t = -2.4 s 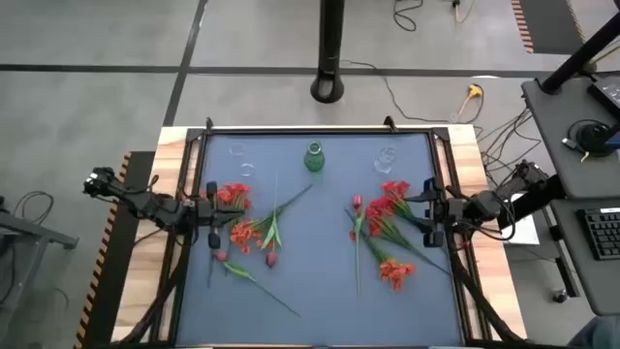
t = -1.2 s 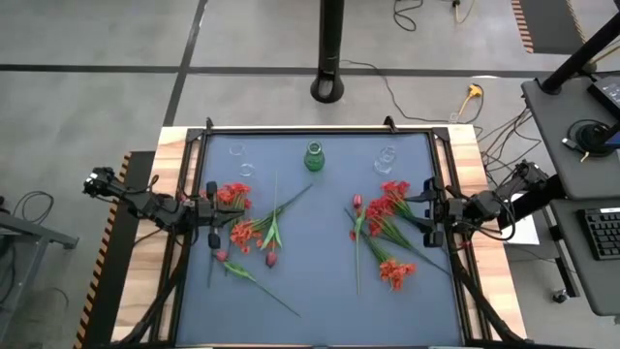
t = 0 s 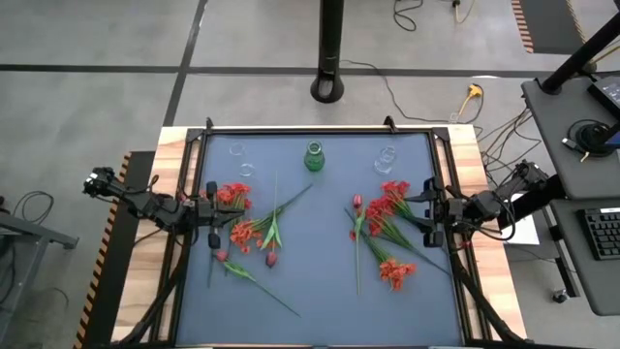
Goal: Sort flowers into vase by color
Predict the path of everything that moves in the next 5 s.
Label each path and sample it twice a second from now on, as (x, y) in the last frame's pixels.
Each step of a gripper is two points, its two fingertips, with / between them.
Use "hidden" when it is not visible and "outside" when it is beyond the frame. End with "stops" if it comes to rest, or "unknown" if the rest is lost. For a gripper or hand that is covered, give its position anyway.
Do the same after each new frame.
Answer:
robot's left gripper: (244, 213)/(244, 213) (244, 213)/(244, 213) (244, 213)/(244, 213) (244, 213)/(244, 213) (236, 200)/(236, 200) (239, 194)/(239, 194) (259, 209)/(259, 209) (245, 253)/(245, 254) (246, 264)/(246, 276) (245, 269)/(244, 279) (245, 274)/(245, 275)
robot's right gripper: (399, 220)/(399, 205) (399, 220)/(399, 205) (399, 220)/(399, 205) (399, 220)/(399, 205) (402, 212)/(400, 199) (408, 185)/(411, 174) (412, 180)/(415, 168) (407, 184)/(410, 173) stops

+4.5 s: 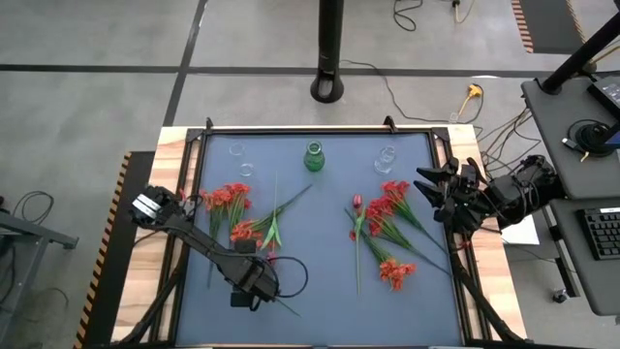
dark pink tulip: (252, 279) (251, 277) (259, 254) (269, 221) (265, 141) (242, 90) (214, 88) (201, 96) (201, 100) (201, 104) (205, 104)
robot's left gripper: (245, 269)/(244, 279) (245, 274)/(245, 275) (242, 250)/(242, 250) (270, 210)/(270, 210) (268, 124)/(268, 124) (232, 74)/(232, 74) (208, 75)/(208, 75) (194, 95)/(194, 95) (190, 97)/(190, 97) (197, 98)/(197, 98) (200, 98)/(200, 98)

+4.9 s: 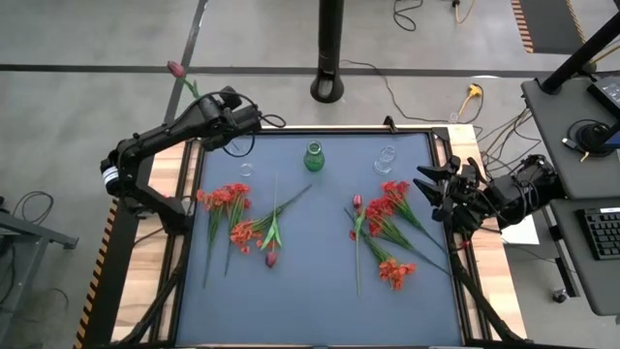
dark pink tulip: (205, 104) (206, 103) (206, 103) (207, 103) (212, 109) (223, 124) (228, 133) stops
robot's left gripper: (200, 98)/(200, 98) (202, 100)/(201, 101) (201, 98)/(200, 98) (202, 97)/(201, 98) (206, 97)/(201, 100) (207, 96)/(201, 100) (207, 82)/(202, 88) (235, 83)/(241, 92) (269, 218)/(270, 228) (281, 302)/(280, 308) (280, 282)/(280, 286)
robot's right gripper: (406, 186)/(410, 174) (406, 186)/(410, 174) (406, 186)/(410, 174) (406, 186)/(410, 174) (406, 186)/(409, 174) (406, 186)/(409, 174) (406, 186)/(409, 174) (406, 186)/(409, 174) (406, 187)/(408, 177) (382, 205)/(386, 194) (376, 246)/(383, 236)

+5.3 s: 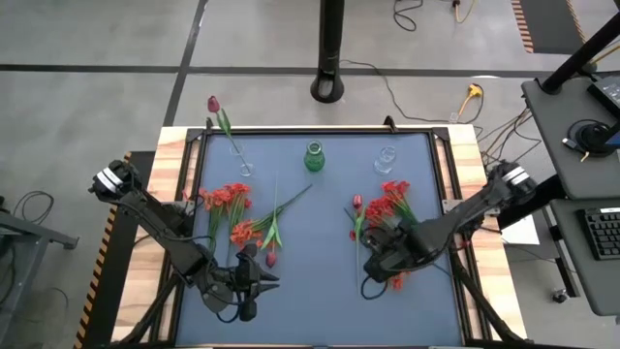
orange flower bunch: (384, 256) (384, 256) (383, 255) (382, 255) (389, 253) (397, 250) (400, 238) (378, 186) (363, 145) (348, 103) (338, 93)
robot's left gripper: (279, 281)/(279, 285) (279, 277)/(279, 282) (279, 275)/(279, 279) (279, 275)/(279, 279) (279, 275)/(279, 279) (279, 275)/(279, 279) (279, 270)/(279, 274) (273, 258)/(273, 262) (261, 233)/(262, 238) (257, 221)/(258, 226) (255, 218)/(256, 222)
robot's right gripper: (376, 256)/(386, 244) (371, 253)/(383, 240) (372, 257)/(382, 245) (374, 254)/(377, 250) (377, 254)/(378, 253) (392, 255)/(393, 255) (393, 243)/(393, 242) (366, 173)/(366, 172) (346, 100)/(346, 100) (345, 101)/(345, 101) (337, 101)/(337, 101)

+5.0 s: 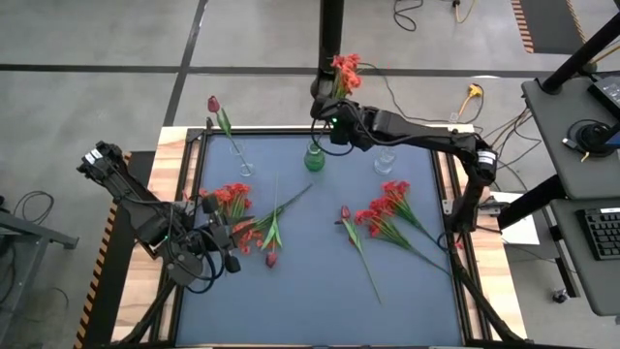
orange flower bunch: (338, 93) (334, 93) (328, 98) (321, 105) (317, 131) stops
robot's left gripper: (255, 218)/(256, 222) (255, 218)/(256, 222) (255, 218)/(256, 222) (255, 218)/(256, 222) (255, 218)/(256, 222) (255, 218)/(256, 222) (264, 230)/(265, 234) (272, 249)/(273, 252) (270, 247)/(271, 250) (251, 224)/(252, 227) (255, 222)/(256, 226)
robot's right gripper: (337, 101)/(337, 101) (332, 101)/(332, 101) (332, 102)/(330, 102) (331, 105)/(323, 103) (332, 98)/(325, 95) (353, 76)/(357, 69) (376, 143)/(380, 139) (382, 207)/(384, 203) (390, 223)/(397, 214) (386, 239)/(396, 227) (384, 242)/(394, 231)

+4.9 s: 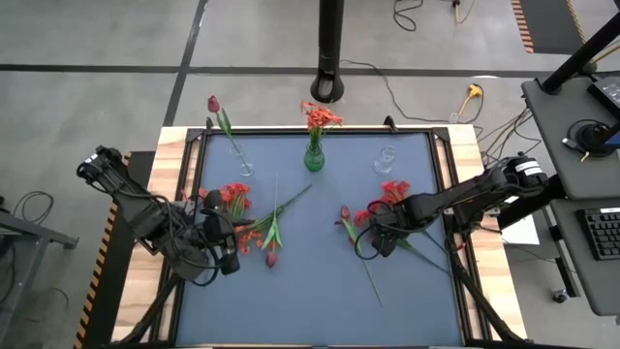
red flower bunch: (392, 231) (392, 231) (390, 231) (388, 230) (388, 222) (386, 208) (381, 192) (376, 176) (398, 129) (409, 103) (406, 101)
dark pink tulip: (359, 248) (359, 248) (359, 248) (355, 247) (362, 250) (367, 252) stops
robot's left gripper: (255, 223)/(256, 226) (258, 224)/(259, 227) (261, 228)/(262, 231) stops
robot's right gripper: (385, 242)/(395, 231) (386, 239)/(394, 229) (386, 239)/(393, 231) (385, 235)/(385, 234) (387, 225)/(388, 225) (384, 215)/(384, 215) (362, 194)/(363, 193) (349, 174)/(350, 173) (393, 122)/(393, 121) (405, 104)/(406, 104) (401, 104)/(402, 103)

